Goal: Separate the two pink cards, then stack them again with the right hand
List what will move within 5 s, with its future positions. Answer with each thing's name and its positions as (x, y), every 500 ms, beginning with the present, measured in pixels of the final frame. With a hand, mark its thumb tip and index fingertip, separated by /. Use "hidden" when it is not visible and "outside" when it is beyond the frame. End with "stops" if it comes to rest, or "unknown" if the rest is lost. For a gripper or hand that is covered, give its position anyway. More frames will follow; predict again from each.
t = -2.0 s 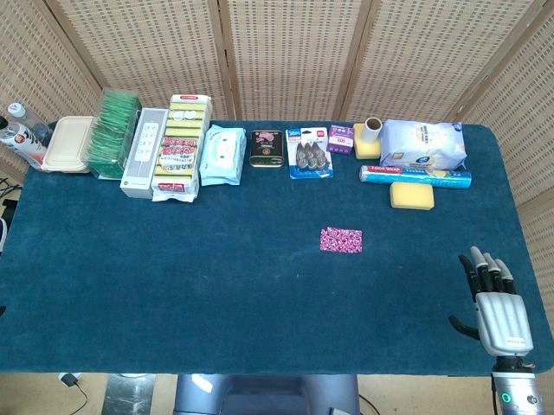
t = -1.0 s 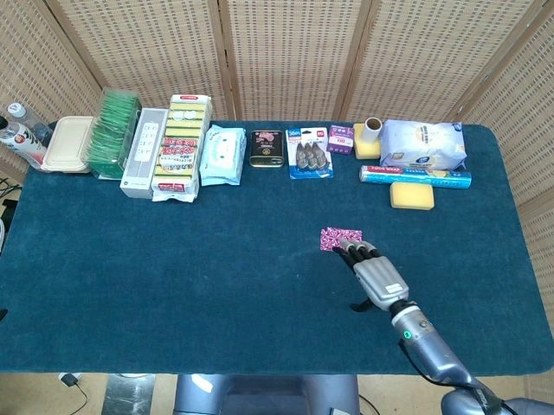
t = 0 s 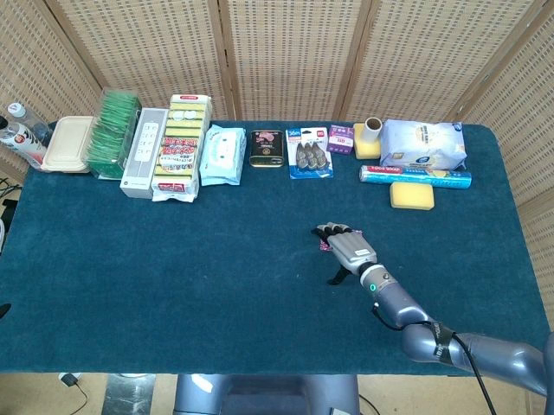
pink patterned card: (345, 241) (345, 241) (345, 246) (338, 271) (334, 282) stops
pink patterned card: (338, 240) (338, 240) (338, 243) (338, 244) (338, 244) (338, 244) (338, 244) (331, 247) (313, 253) (302, 256) (300, 256)
right robot hand: (329, 283)/(313, 231) (341, 286)/(327, 236) (349, 292)/(335, 243) (344, 322)/(324, 271) (338, 332)/(313, 279) (355, 297)/(339, 246) (350, 295)/(335, 247) (338, 297)/(323, 250) (322, 302)/(305, 255) (304, 303)/(286, 254) (297, 282)/(281, 238)

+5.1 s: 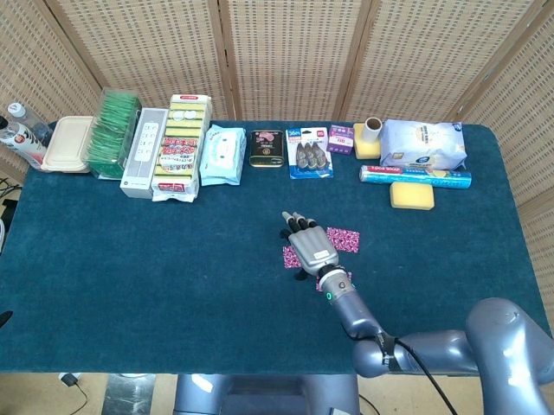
pink patterned card: (300, 256) (300, 256) (300, 256) (300, 256) (301, 257) (302, 260) (305, 263) (320, 267) (333, 273) (330, 280) (329, 281)
right robot hand: (296, 277)/(281, 234) (300, 273)/(287, 235) (302, 274)/(289, 237) (305, 273)/(293, 238) (305, 273)/(294, 238) (305, 274)/(294, 241) (307, 276)/(298, 243) (322, 281)/(317, 248) (333, 287)/(332, 253) (329, 294)/(331, 259) (328, 296)/(329, 261)

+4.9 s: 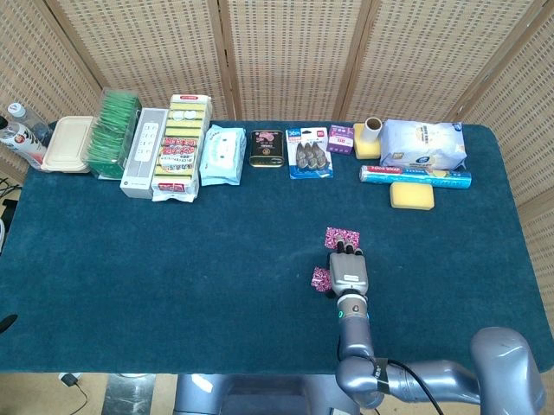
right robot hand: (328, 296)/(329, 261) (329, 297)/(330, 261) (332, 299)/(332, 261) (319, 301)/(314, 263) (318, 304)/(313, 265) (317, 306)/(311, 267) (318, 309)/(312, 270) (318, 302)/(313, 265) (322, 267)/(323, 230) (339, 258)/(345, 218) (336, 258)/(342, 220)

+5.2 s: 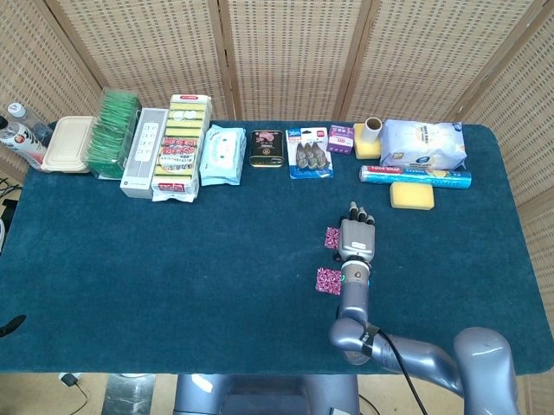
pink patterned card: (342, 239) (342, 239) (342, 239) (342, 239) (342, 239) (343, 241) (344, 246) (345, 253) (347, 263) (350, 271) (344, 278)
right robot hand: (335, 258)/(341, 221) (335, 259)/(342, 222) (335, 258)/(342, 223) (337, 257)/(344, 224) (337, 256)/(344, 224) (336, 255)/(343, 224) (337, 259)/(344, 227) (338, 266)/(346, 234) (341, 276)/(349, 244) (344, 284)/(352, 252) (339, 290)/(348, 258)

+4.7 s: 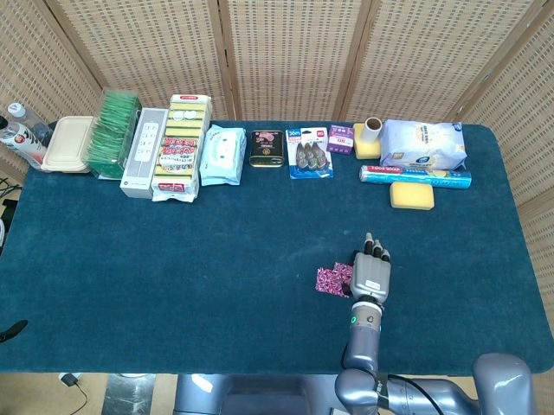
pink patterned card: (350, 276) (340, 279) (335, 280) stops
right robot hand: (344, 288)/(352, 256) (337, 292)/(345, 259) (331, 297)/(338, 261) (329, 299)/(336, 261) (327, 300)/(334, 263) (325, 302)/(332, 265) (325, 303)/(332, 264) (324, 300)/(331, 261) (319, 303)/(325, 253) stops

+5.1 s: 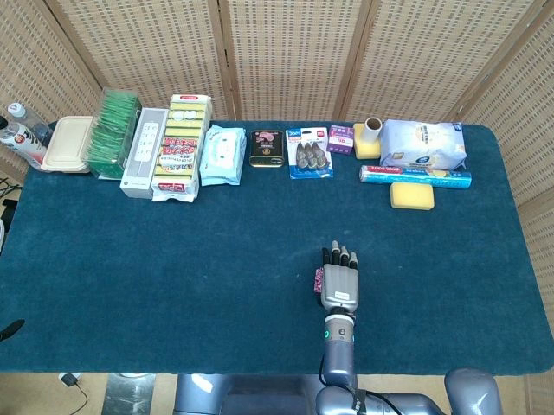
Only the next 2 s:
right robot hand: (318, 300)/(325, 249) (313, 297)/(318, 246) (307, 280)/(307, 224) (382, 260)/(382, 205) (453, 284)/(472, 228)
left robot hand: (23, 321)/(0, 255) (22, 322)/(0, 255) (22, 322)/(0, 255) (27, 323)/(1, 252) (34, 333)/(9, 264)

